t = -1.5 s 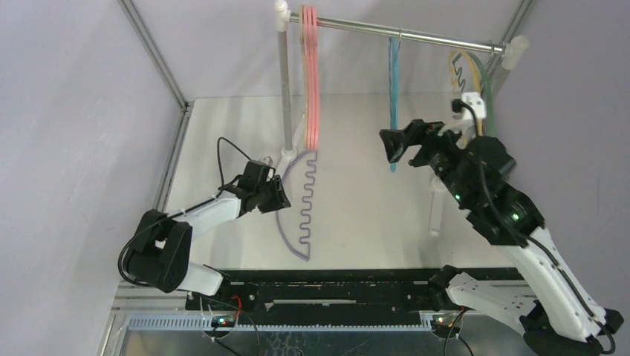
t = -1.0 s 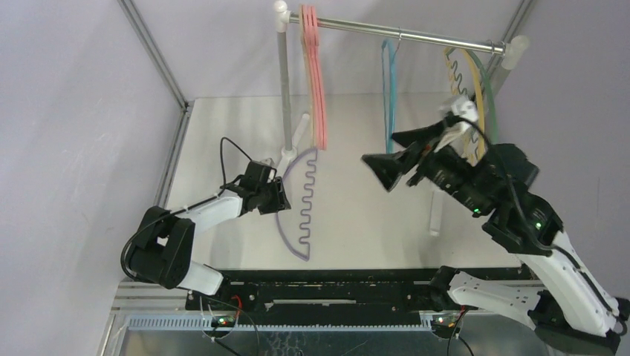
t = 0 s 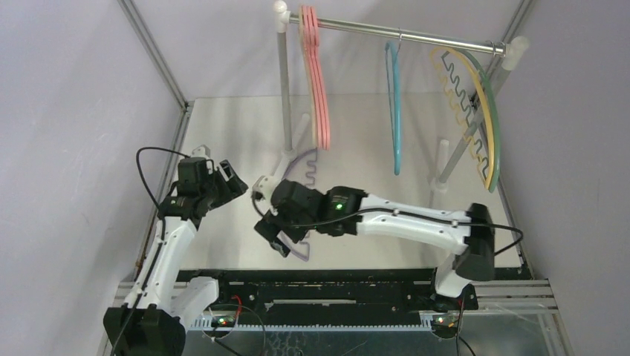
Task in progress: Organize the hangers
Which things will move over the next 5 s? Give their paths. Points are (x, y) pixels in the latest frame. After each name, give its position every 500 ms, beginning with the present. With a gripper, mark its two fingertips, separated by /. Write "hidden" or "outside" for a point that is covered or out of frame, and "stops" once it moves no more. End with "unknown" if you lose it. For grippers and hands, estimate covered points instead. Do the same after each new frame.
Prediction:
purple hanger: (295, 205) (295, 205) (295, 205) (295, 205) (302, 205) (310, 213) (313, 227) (315, 241) (337, 230) (352, 219) (348, 213)
robot's left gripper: (227, 196)/(246, 186) (219, 195)/(238, 185) (219, 199)/(238, 189) (214, 198)/(232, 187) (215, 197)/(232, 185) (215, 194)/(232, 183) (221, 201)/(237, 190) (224, 200)/(240, 190) (227, 197)/(242, 188) (244, 197)/(256, 189) (276, 196)/(286, 191)
robot's right gripper: (274, 245)/(292, 219) (261, 241)/(281, 226) (271, 222)/(288, 214) (272, 222)/(284, 216) (282, 218)/(282, 218) (298, 217)/(298, 217) (304, 236)/(304, 236) (303, 262)/(303, 262) (333, 238)/(333, 238) (341, 218)/(341, 218) (332, 209)/(332, 209)

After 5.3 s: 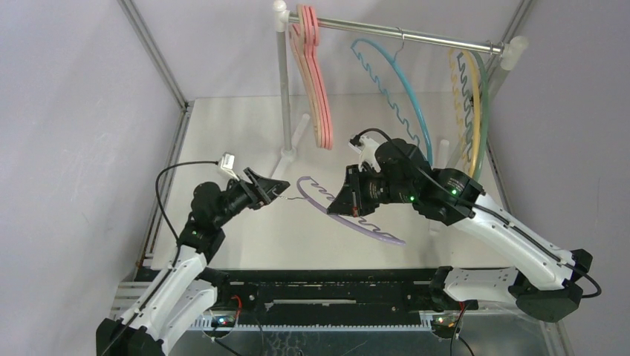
purple hanger: (345, 211) (345, 209) (345, 205) (342, 205) (338, 209) (328, 209) (303, 210) (307, 221) (312, 224) (317, 223) (344, 219)
robot's left gripper: (277, 187)/(288, 183) (280, 190)/(291, 185) (276, 179)/(292, 189) (274, 180)/(291, 194) (281, 170)/(298, 190) (301, 186)/(302, 187) (299, 188)/(300, 188) (285, 197)/(285, 197) (279, 199)/(279, 199) (277, 199)/(277, 199) (264, 173)/(284, 196)
robot's right gripper: (330, 208)/(330, 208) (330, 205)/(330, 205) (330, 200)/(330, 200) (329, 200)/(329, 200) (324, 202)/(324, 202) (323, 190)/(323, 190) (319, 192)/(325, 191) (338, 185)/(354, 179) (327, 245)/(345, 233) (337, 246)/(339, 246) (358, 249)/(360, 249)

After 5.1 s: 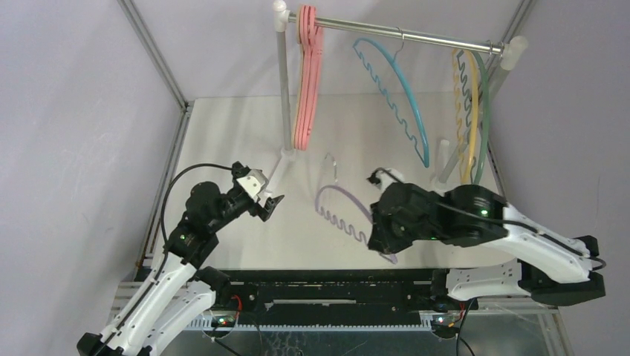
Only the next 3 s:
purple hanger: (352, 217) (376, 152) (372, 95) (357, 88) (357, 81) (353, 91) (356, 93)
robot's left gripper: (263, 172)/(284, 194) (266, 174)/(286, 195) (265, 175)/(285, 196) (264, 180)/(284, 200) (265, 185)/(287, 201) stops
robot's right gripper: (372, 244)/(374, 243) (394, 192)/(396, 192) (387, 144)/(390, 144) (364, 135)/(366, 134) (348, 149)/(379, 146) (362, 194)/(391, 189) (349, 217)/(377, 209)

